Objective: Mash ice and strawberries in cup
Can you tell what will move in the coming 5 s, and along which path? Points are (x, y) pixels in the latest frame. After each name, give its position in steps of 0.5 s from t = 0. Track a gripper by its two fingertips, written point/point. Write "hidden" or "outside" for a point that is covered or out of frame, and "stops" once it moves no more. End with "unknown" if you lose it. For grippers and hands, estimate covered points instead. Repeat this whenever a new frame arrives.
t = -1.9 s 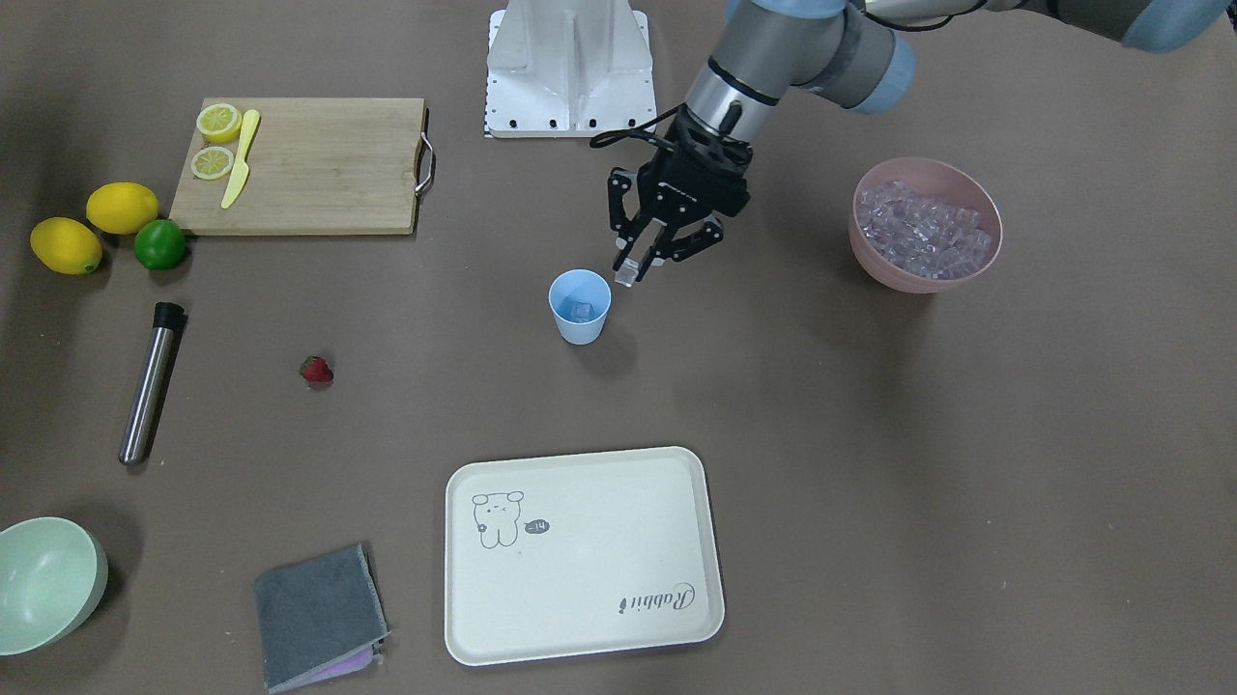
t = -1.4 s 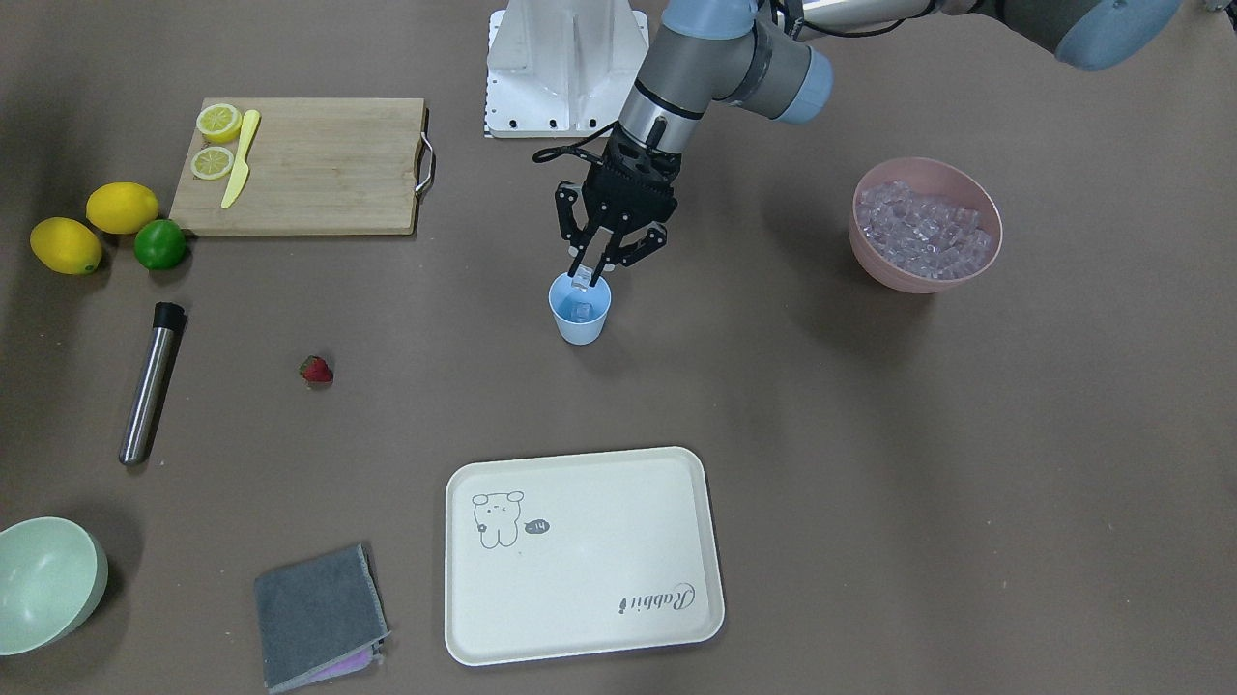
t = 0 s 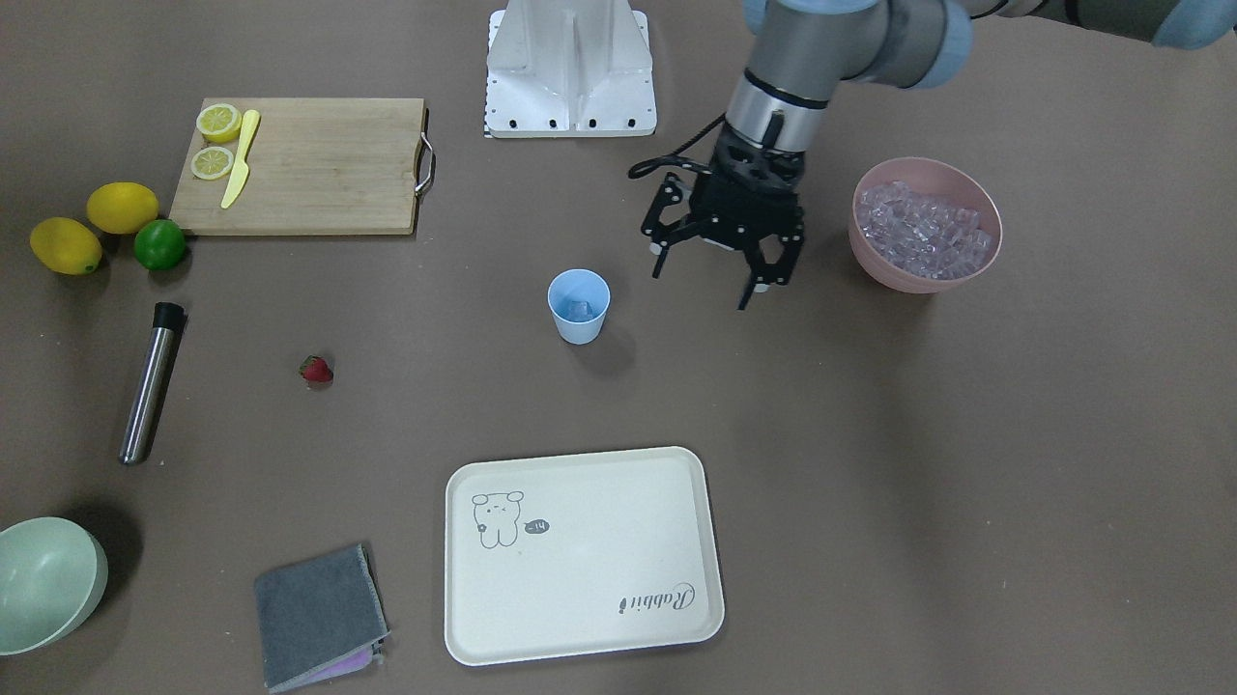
red strawberry: (317, 369) (317, 369) (317, 369) (317, 369) (317, 369) (317, 369) (317, 369) (316, 369) (315, 370) (325, 365) (419, 320)
robot's left gripper: (738, 304)/(661, 274) (927, 347)/(841, 325) (1086, 365)/(1000, 350) outside/(1150, 317) outside/(1172, 302) outside/(1178, 298) outside/(1179, 298) stops
robot's right gripper: outside (77, 329)/outside (198, 357)/(108, 375) (269, 373)/(189, 394) (326, 370)/(252, 392) (351, 372)/(281, 393) (350, 371)/(286, 391) (343, 362)/(283, 380) (333, 367)/(295, 379) (326, 367)/(300, 375) (410, 318)/(384, 326)

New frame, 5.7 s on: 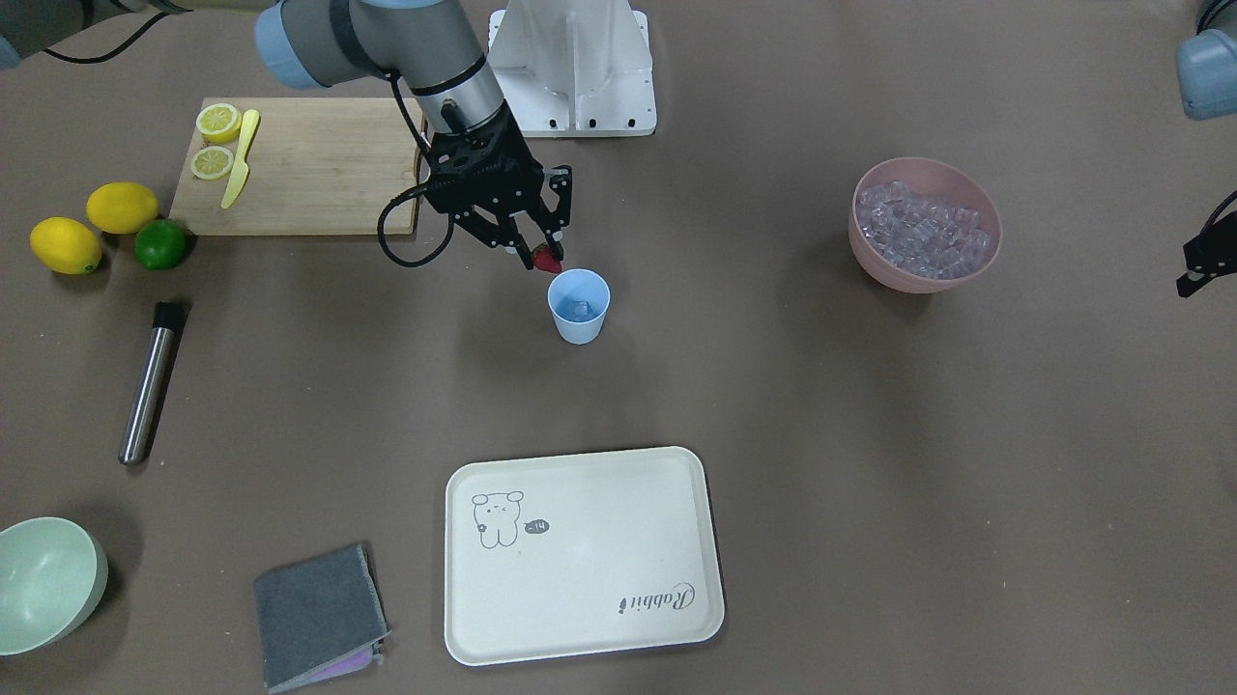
red strawberry: (547, 259) (572, 255) (575, 265) (579, 276) (583, 294) (588, 311) stops
robot's right gripper: (560, 259)/(534, 267) (593, 256)/(567, 263) (595, 266)/(570, 273) (589, 276)/(564, 282) (597, 281)/(549, 290) (564, 283)/(490, 295) (354, 318)/(277, 318) (208, 395)/(126, 390) (160, 441)/(81, 436) (175, 446)/(100, 443) (178, 441)/(102, 441)

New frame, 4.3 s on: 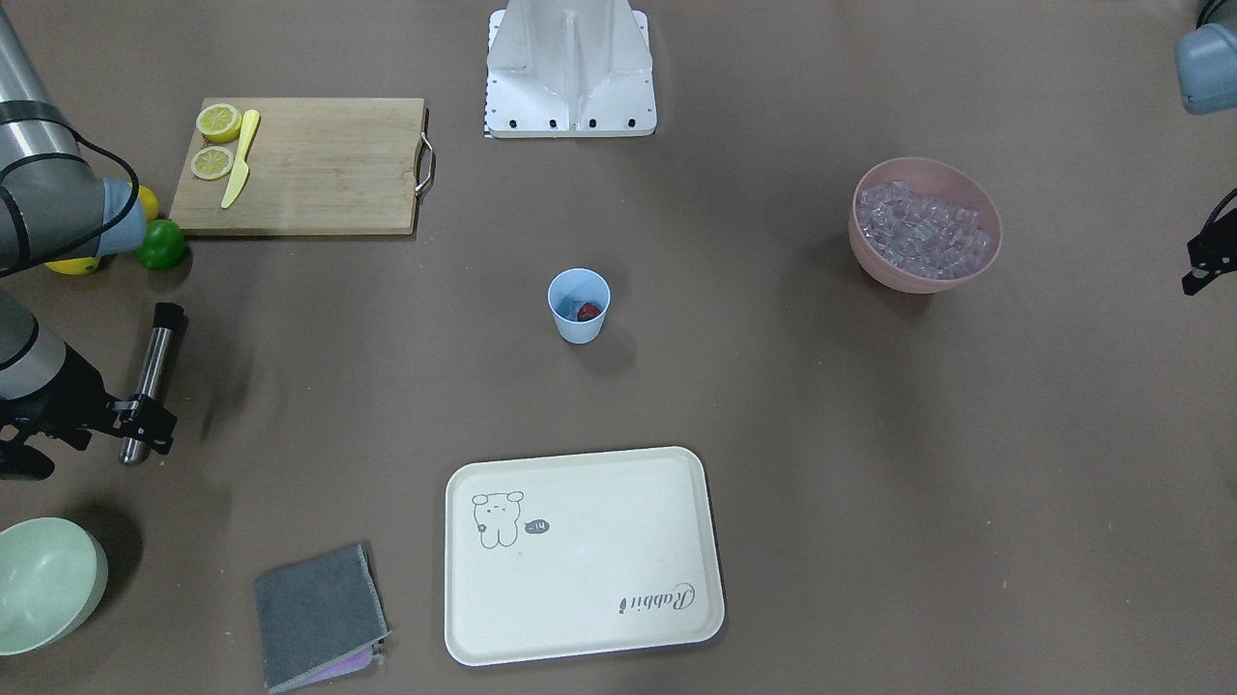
steel muddler with black tip: (153, 382) (153, 382) (156, 384) (160, 386) (167, 387) (189, 380) (309, 341) (429, 302) (527, 270) (555, 262) (584, 253)
robot's left gripper: outside/(1189, 289) outside/(1193, 291) outside/(1193, 291) outside/(1193, 291) outside/(1193, 289) outside/(1192, 279) outside/(1221, 262) outside stops
robot's right gripper: (166, 449)/(89, 445) (179, 442)/(103, 440) (176, 444)/(102, 443) (162, 448)/(128, 448) (163, 457)/(140, 458) (187, 450)/(164, 451) (315, 374)/(291, 383) (467, 320)/(440, 337) (551, 247)/(528, 270) (596, 214)/(577, 236) (622, 227)/(603, 249)

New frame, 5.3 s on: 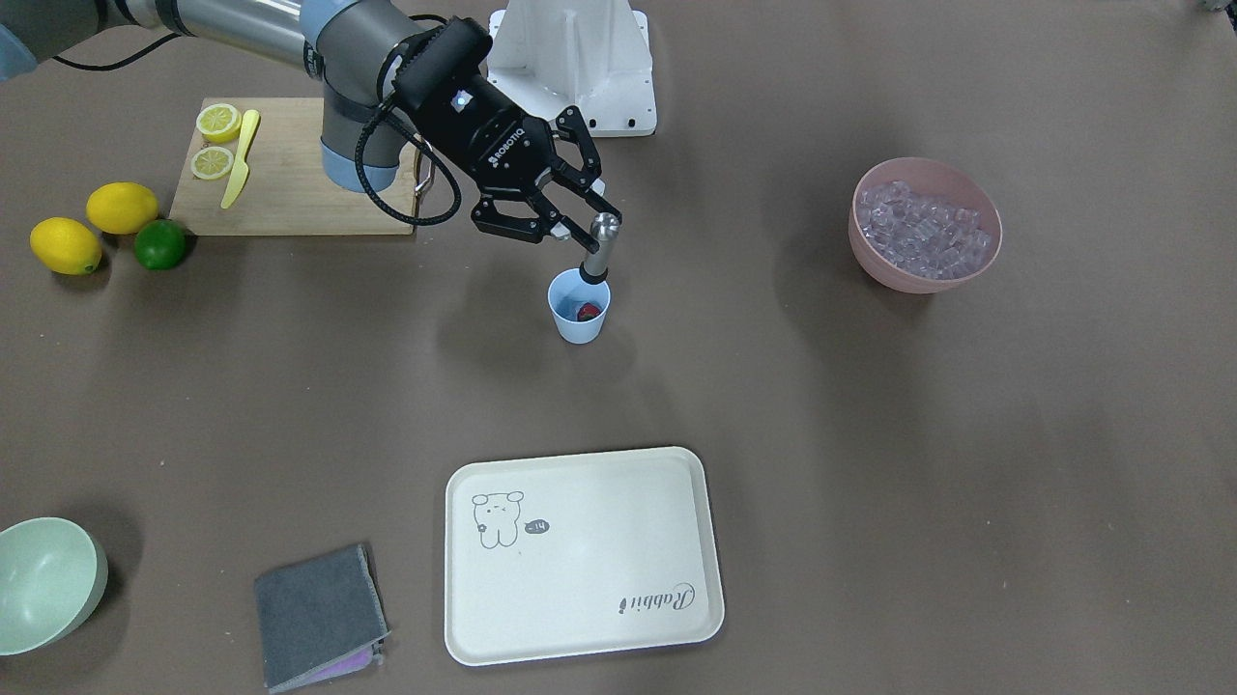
steel muddler with black tip: (599, 249) (597, 260) (595, 271) (596, 279) (605, 276) (610, 271) (606, 272) (591, 279) (593, 273) (600, 265) (554, 270)
robot's right gripper: (618, 231)/(599, 252) (616, 249)/(597, 269) (616, 263)/(598, 282) (617, 272)/(599, 290) (630, 266)/(612, 284) (640, 247)/(621, 268) (632, 253)/(612, 274) (612, 264)/(594, 283) (606, 281)/(589, 299) (615, 277)/(597, 295) (627, 226)/(607, 248)

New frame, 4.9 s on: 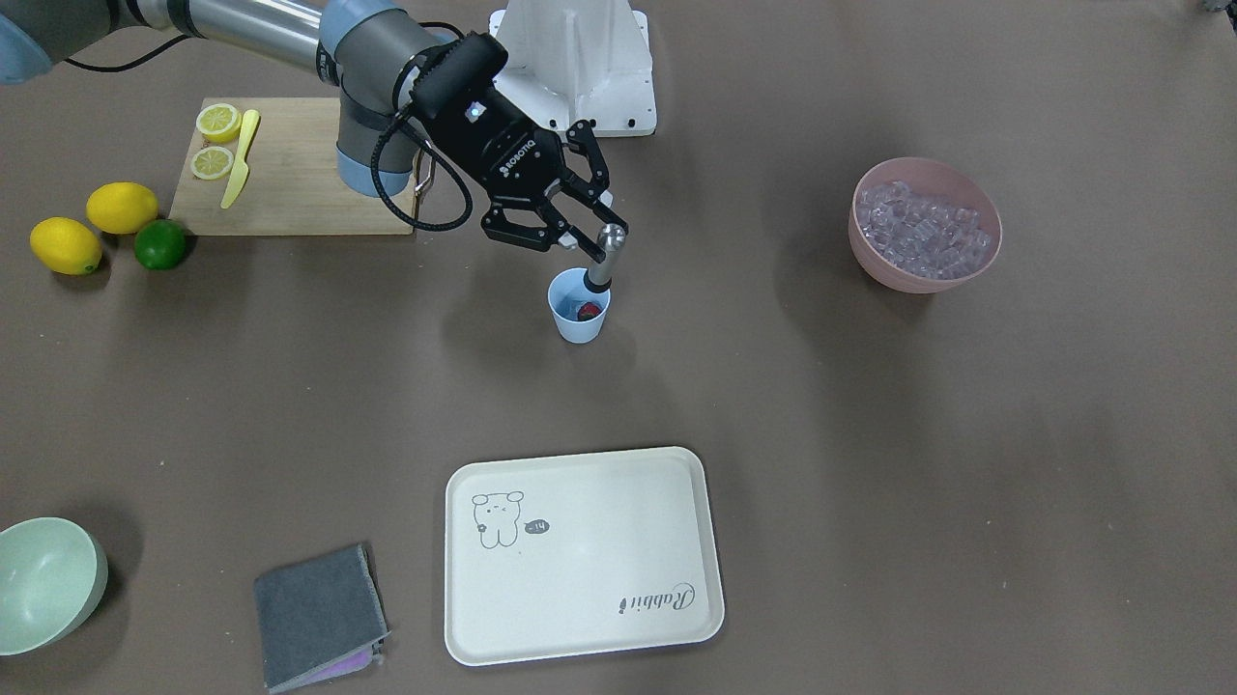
steel muddler with black tip: (605, 259) (434, 297) (264, 335) (93, 373) (106, 367) (128, 359) (150, 357) (154, 363) (156, 370) stops
robot's right gripper: (626, 238)/(607, 259) (601, 259)/(576, 278) (305, 435)/(271, 449) (105, 451)/(71, 458) (101, 438)/(74, 438) (130, 430)/(106, 429) (155, 425)/(132, 425) (160, 438)/(135, 438) (154, 443)/(90, 443) outside outside

